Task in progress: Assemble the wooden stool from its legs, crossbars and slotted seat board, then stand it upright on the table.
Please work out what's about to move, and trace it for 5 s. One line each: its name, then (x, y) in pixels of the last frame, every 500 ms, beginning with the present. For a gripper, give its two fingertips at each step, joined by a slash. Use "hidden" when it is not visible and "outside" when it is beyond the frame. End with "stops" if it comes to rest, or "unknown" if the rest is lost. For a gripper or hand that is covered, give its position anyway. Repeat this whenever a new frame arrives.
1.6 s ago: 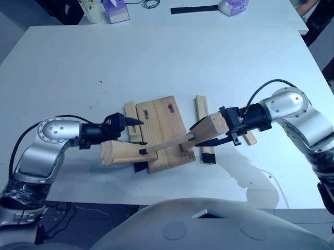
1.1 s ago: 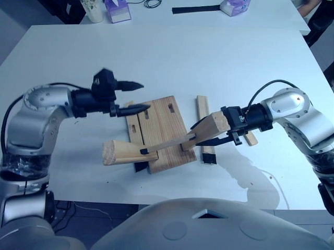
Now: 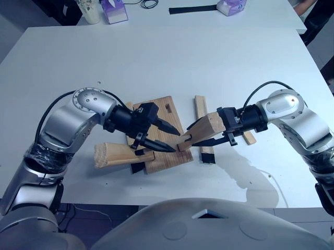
partly assembled wooden stool: (160, 138) (160, 138) (160, 138) (163, 137) (166, 133) (169, 125) (173, 116) (176, 112) (175, 114) (173, 117) (178, 115)
left gripper: (181, 134)/(176, 151) (147, 103)/(147, 119) (122, 86)/(125, 103) (128, 126)/(131, 149) (136, 142)/(139, 162) (143, 134)/(146, 150) (148, 119)/(151, 133) (148, 109)/(150, 125) (139, 106)/(143, 129) (130, 103)/(135, 133) (135, 121)/(150, 145)
right gripper: (187, 129)/(192, 145) (187, 129)/(192, 145) (187, 129)/(192, 145) (189, 128)/(194, 144) (190, 124)/(196, 139) (192, 116)/(196, 131) (195, 109)/(197, 124) (198, 108)/(199, 123) (198, 111)/(199, 129) (198, 115)/(199, 135) (220, 122)/(210, 141)

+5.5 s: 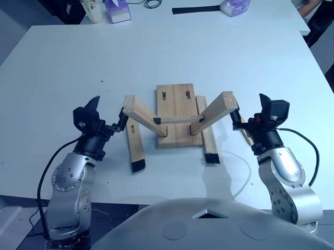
partly assembled wooden stool: (178, 115) (183, 121) (188, 127) (192, 133) (194, 130) stops
wooden leg with black tip: (134, 138) (134, 138) (134, 138) (134, 138) (134, 138) (130, 139) (129, 139) (121, 139) (113, 134) (107, 129) (106, 127)
wooden leg with black tip: (207, 130) (217, 136) (228, 141) (238, 147) (244, 152) (244, 152) (241, 142) (249, 138) stops
short wooden crossbar: (244, 129) (249, 131) (253, 132) (257, 134) (265, 139) stops
left gripper: (100, 96)/(127, 106) (111, 90)/(138, 103) (122, 85)/(148, 100) (133, 80)/(159, 97) (128, 105)/(150, 120) (133, 123)/(150, 139) (133, 123)/(148, 140) (121, 119)/(136, 136) (118, 111)/(133, 128) (129, 115)/(142, 133) (150, 133)/(159, 154)
right gripper: (260, 94)/(234, 99) (248, 92)/(221, 100) (236, 91)/(208, 100) (223, 89)/(195, 101) (240, 105)/(216, 117) (232, 138)/(216, 155) (241, 141)/(228, 164) (245, 136)/(233, 157) (238, 125)/(227, 149) (234, 102)/(223, 125) (228, 76)/(216, 96)

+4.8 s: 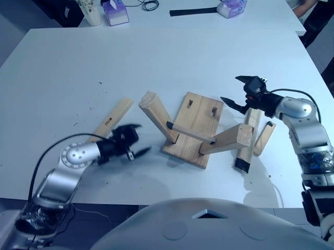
partly assembled wooden stool: (194, 130) (196, 130) (190, 122) (185, 114) (179, 105) (182, 103) (184, 102) stops
left gripper: (141, 126)/(151, 147) (163, 143)/(171, 165) (155, 136)/(164, 157) (148, 128)/(157, 149) (140, 121)/(150, 141) (145, 106)/(157, 124) (149, 95)/(162, 111) (143, 99)/(157, 115) (124, 107)/(141, 121) (122, 117)/(142, 127) (122, 119)/(142, 129)
right gripper: (235, 78)/(220, 97) (217, 74)/(209, 96) (222, 73)/(213, 94) (228, 72)/(217, 92) (233, 70)/(221, 91) (217, 90)/(211, 112) (205, 105)/(203, 129) (213, 97)/(206, 120) (251, 80)/(231, 101) (290, 101)/(261, 112) (292, 115)/(264, 128)

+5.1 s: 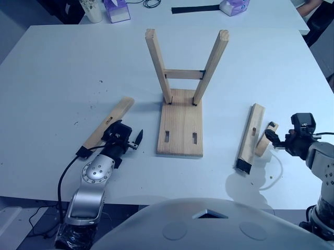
short wooden crossbar: (266, 139) (266, 140) (271, 139) (270, 114) (261, 55) (217, 83) (208, 95) (205, 102) (202, 108) (160, 98) (118, 88)
left gripper: (122, 120)/(142, 129) (127, 118)/(147, 128) (126, 116)/(145, 126) (125, 104)/(147, 116) (150, 76)/(173, 95) (194, 70)/(205, 85) (205, 80)/(212, 103) (208, 87)/(214, 104) (212, 94)/(217, 105) (168, 85)/(173, 95) (123, 77)/(130, 85)
right gripper: (292, 118)/(265, 131) (281, 129)/(257, 140) (274, 131)/(265, 135) (273, 108)/(265, 111) (266, 50)/(256, 56) (218, 76)/(214, 89) (209, 89)/(210, 102) (206, 94)/(205, 109) (202, 99)/(200, 115) (212, 95)/(208, 110) (221, 92)/(215, 106)

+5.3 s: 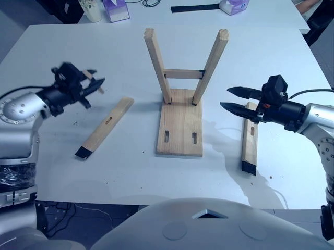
wooden leg with black tip: (105, 128) (105, 128) (116, 132) (128, 134) (132, 133) (134, 133) (134, 133) (135, 133) (135, 134) (136, 137) (136, 137)
short wooden crossbar: (93, 82) (98, 106) (106, 122) (114, 129) (116, 117) (118, 111) (119, 114) (121, 116) (122, 118) (123, 120) (124, 121)
left gripper: (97, 71)/(104, 79) (103, 96)/(108, 104) (112, 113)/(116, 121) (121, 119)/(125, 128) (124, 107)/(127, 116) (126, 101)/(129, 110) (127, 104)/(130, 113) (128, 107)/(131, 116) (130, 109)/(133, 118) (131, 111)/(134, 120) (131, 111)/(134, 120)
right gripper: (227, 90)/(220, 103) (228, 91)/(220, 104) (229, 94)/(221, 106) (230, 95)/(222, 107) (230, 96)/(221, 108) (229, 98)/(221, 110) (228, 99)/(220, 112) (227, 101)/(219, 114) stops

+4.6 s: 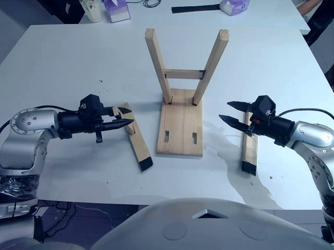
left gripper: (131, 111)/(134, 120) (131, 111)/(134, 120) (134, 115)/(137, 124) (135, 118)/(139, 127) (135, 120)/(142, 130) (132, 106)/(142, 121) (129, 84)/(140, 98) (130, 66)/(141, 80) (129, 56)/(140, 69) (124, 50)/(136, 63) (162, 128)/(171, 146)

